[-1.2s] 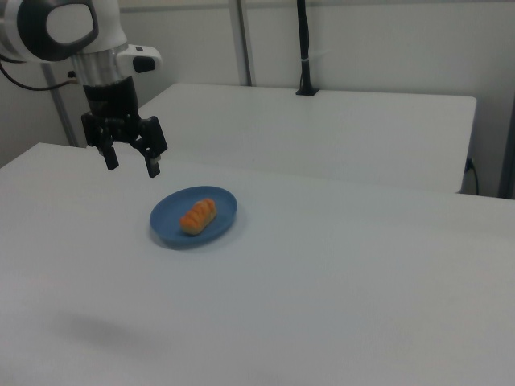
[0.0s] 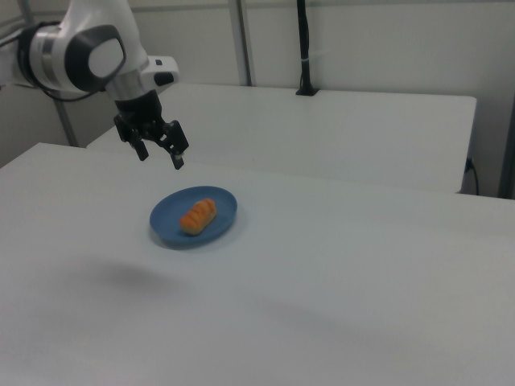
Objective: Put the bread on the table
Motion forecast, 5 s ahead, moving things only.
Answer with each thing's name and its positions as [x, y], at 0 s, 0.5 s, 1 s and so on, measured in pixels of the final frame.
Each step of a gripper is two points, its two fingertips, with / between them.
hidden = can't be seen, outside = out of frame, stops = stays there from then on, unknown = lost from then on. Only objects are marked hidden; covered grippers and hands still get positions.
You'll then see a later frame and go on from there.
golden bread loaf: [198, 216] [198, 216] [198, 216] [198, 216] [193, 200] [188, 184] [180, 172] [159, 177] [126, 204] [85, 255] [73, 292]
gripper: [194, 166]/[162, 158] [210, 183]/[182, 174] [221, 204]/[194, 196] [225, 216]/[200, 210] [218, 215]/[209, 213] [216, 201]/[210, 200] [203, 166]/[197, 165] [194, 167]/[188, 166] [147, 202]/[140, 201] [107, 254]/[100, 253] [94, 291]/[86, 290]

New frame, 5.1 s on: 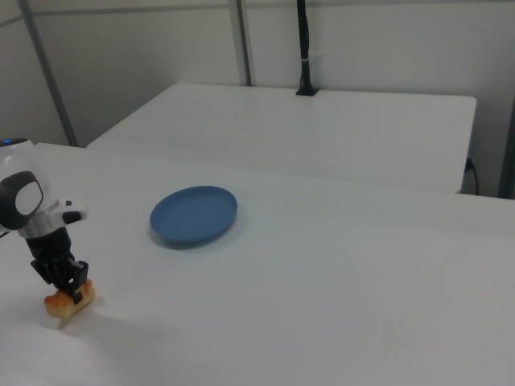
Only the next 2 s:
gripper: [94, 297]/[86, 295] [99, 303]/[74, 298] [100, 268]/[72, 262] [118, 206]/[87, 203] [156, 163]/[122, 159]

